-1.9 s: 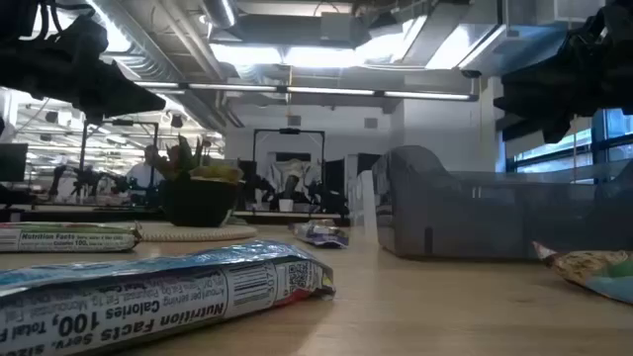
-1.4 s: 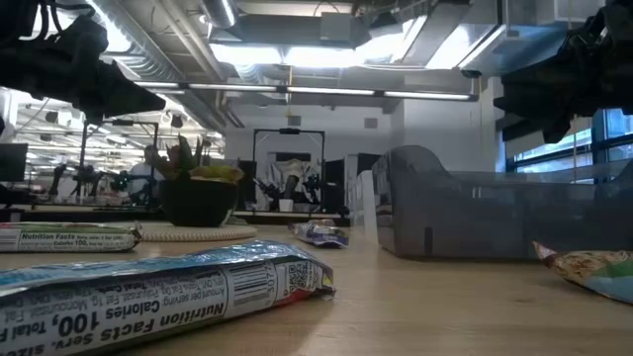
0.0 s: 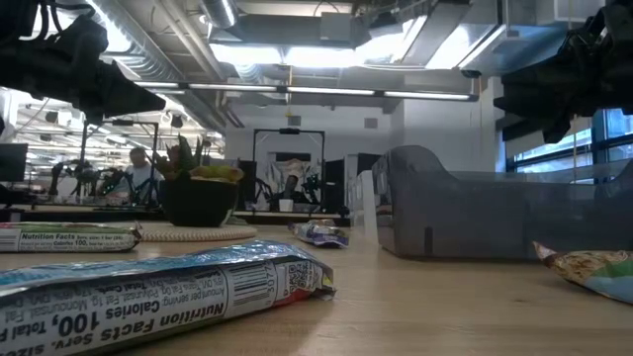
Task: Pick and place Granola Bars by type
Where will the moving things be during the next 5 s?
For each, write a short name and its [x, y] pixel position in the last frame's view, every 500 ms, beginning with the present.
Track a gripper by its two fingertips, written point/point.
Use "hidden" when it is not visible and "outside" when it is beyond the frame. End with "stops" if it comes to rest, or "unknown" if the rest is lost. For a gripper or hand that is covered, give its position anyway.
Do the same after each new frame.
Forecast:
robot's right gripper: [501, 82]/[494, 103] [501, 82]/[494, 103] [494, 75]/[494, 95] [508, 34]/[516, 50] [509, 35]/[518, 50] [509, 35]/[518, 50] [511, 40]/[521, 55] [511, 40]/[521, 56] [506, 24]/[516, 38] outside outside

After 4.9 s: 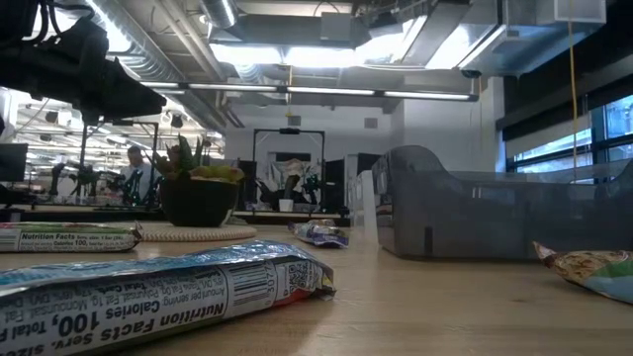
robot's right gripper: outside [437, 48]/[451, 56] [445, 166]/[463, 170] [459, 209]/[477, 209] [465, 226]/[483, 225] [466, 229]/[482, 228] [459, 231]/[474, 230] [465, 231]/[484, 231] [454, 199]/[464, 199] [464, 200]/[461, 199] [481, 219]/[474, 216]

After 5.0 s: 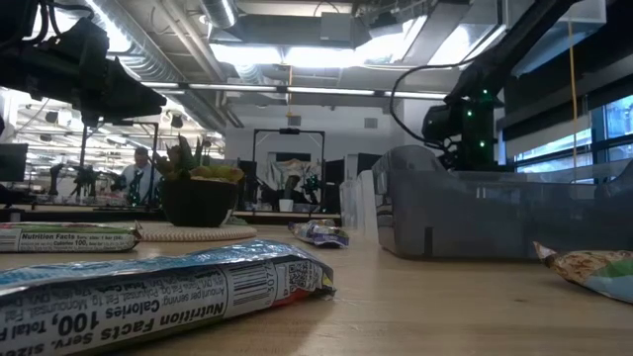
blue and red granola bar: hidden hidden hidden hidden hidden [461, 175] [430, 159] [399, 143] hidden hidden hidden
robot's right gripper: [481, 219]/[474, 216] [485, 230]/[478, 226] [480, 232]/[475, 227] [477, 232]/[473, 228] [480, 239]/[479, 238] [470, 204]/[470, 203] [430, 157]/[431, 156] [386, 164]/[386, 164] [390, 210]/[390, 209] [397, 222]/[397, 221] [392, 193]/[393, 192]

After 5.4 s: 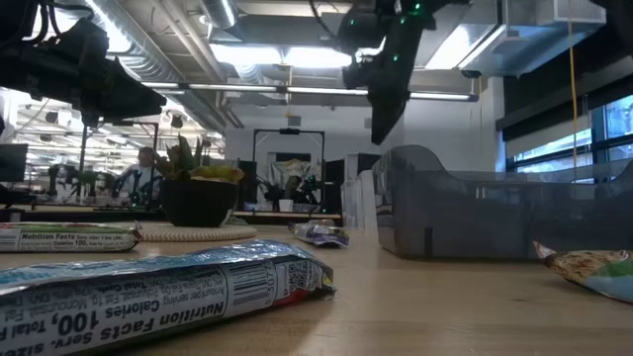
orange and light blue granola bar: [611, 274] [611, 274] [611, 274] [611, 274] [611, 274] [611, 274] [611, 274] [611, 274] [611, 274] [610, 276] [606, 261]
robot's right gripper: [373, 144]/[376, 145] [354, 132]/[356, 134] [354, 133]/[355, 132] [415, 81]/[414, 94] outside/[504, 5] outside outside outside outside outside outside

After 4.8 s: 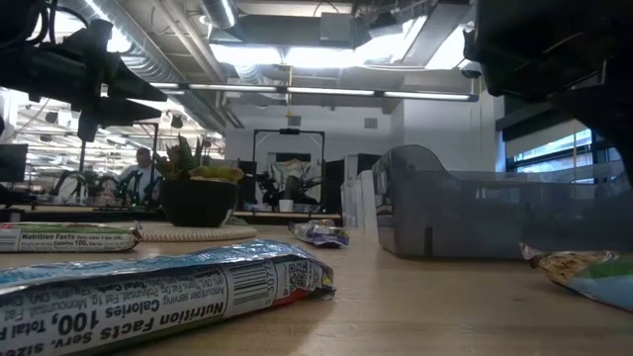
orange and light blue granola bar: [609, 278] [601, 235] hidden hidden [366, 6] [396, 118] [418, 150] hidden hidden hidden hidden
robot's right gripper: outside outside outside outside [364, 16]/[365, 22] [401, 124]/[399, 125] [432, 159]/[427, 161] [438, 203]/[431, 203] [439, 205]/[430, 204] [402, 153]/[402, 152] [331, 98]/[340, 113]

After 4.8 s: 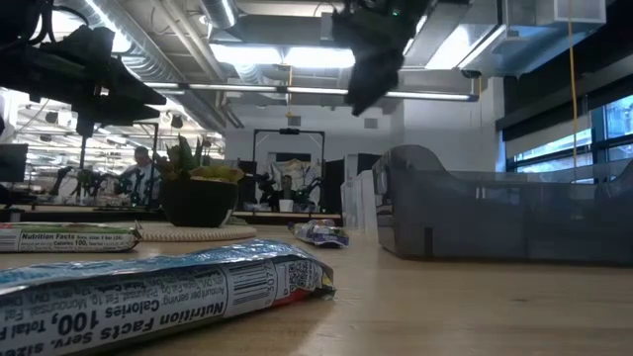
robot's right gripper: [347, 104]/[354, 116] [322, 100]/[333, 116] [278, 103]/[294, 121] [284, 177]/[311, 184] [302, 222]/[325, 219] [303, 227]/[315, 225] [306, 228]/[301, 225] [308, 231]/[287, 218] [287, 226]/[284, 222] [295, 258]/[292, 252] [294, 258]/[294, 255]

